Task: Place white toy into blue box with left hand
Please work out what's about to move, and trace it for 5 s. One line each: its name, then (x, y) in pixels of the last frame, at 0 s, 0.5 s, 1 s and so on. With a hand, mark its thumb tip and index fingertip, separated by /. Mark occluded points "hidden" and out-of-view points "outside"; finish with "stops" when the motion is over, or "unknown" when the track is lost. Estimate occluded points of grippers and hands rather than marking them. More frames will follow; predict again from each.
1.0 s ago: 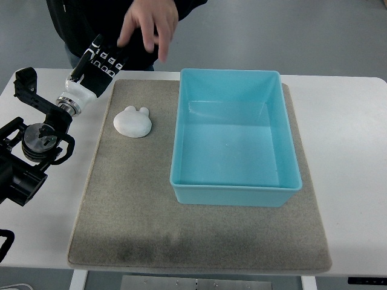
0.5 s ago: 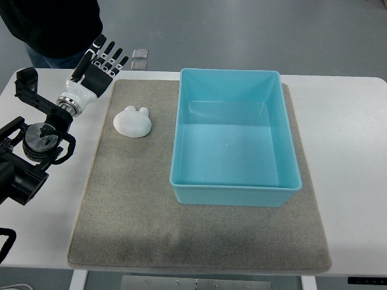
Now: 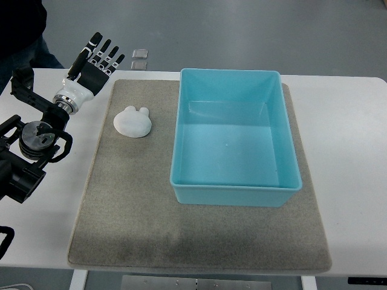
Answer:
white plush toy: (132, 122) (132, 122) (132, 122) (132, 122) (132, 122) (132, 122) (132, 122) (132, 122) (128, 120) (139, 95) (188, 83)
black and white robot hand: (99, 33)/(101, 36) (101, 28)/(101, 23) (115, 48)/(110, 33) (126, 65)/(119, 38) (132, 94)/(135, 56) (135, 127)/(149, 83) (130, 142)/(150, 104) (126, 141)/(144, 112) (127, 130)/(137, 109) (139, 103)/(148, 84) (187, 92)/(200, 72)

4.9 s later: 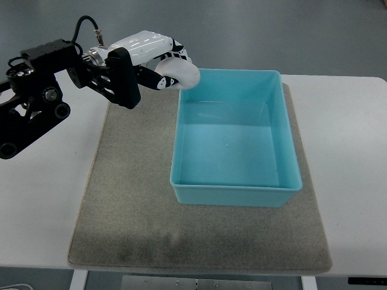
white plush toy: (178, 72) (231, 131) (234, 140) (235, 148) (235, 151) stops
black and white robot hand: (178, 82)/(190, 61) (229, 139)/(244, 121) (226, 150)/(250, 128) (224, 151)/(254, 119) (219, 115)/(242, 65) (196, 51)/(195, 10) (153, 7)/(141, 0) (122, 10)/(119, 4) (101, 16)/(103, 16) (94, 19)/(98, 25) (88, 30)/(94, 37)

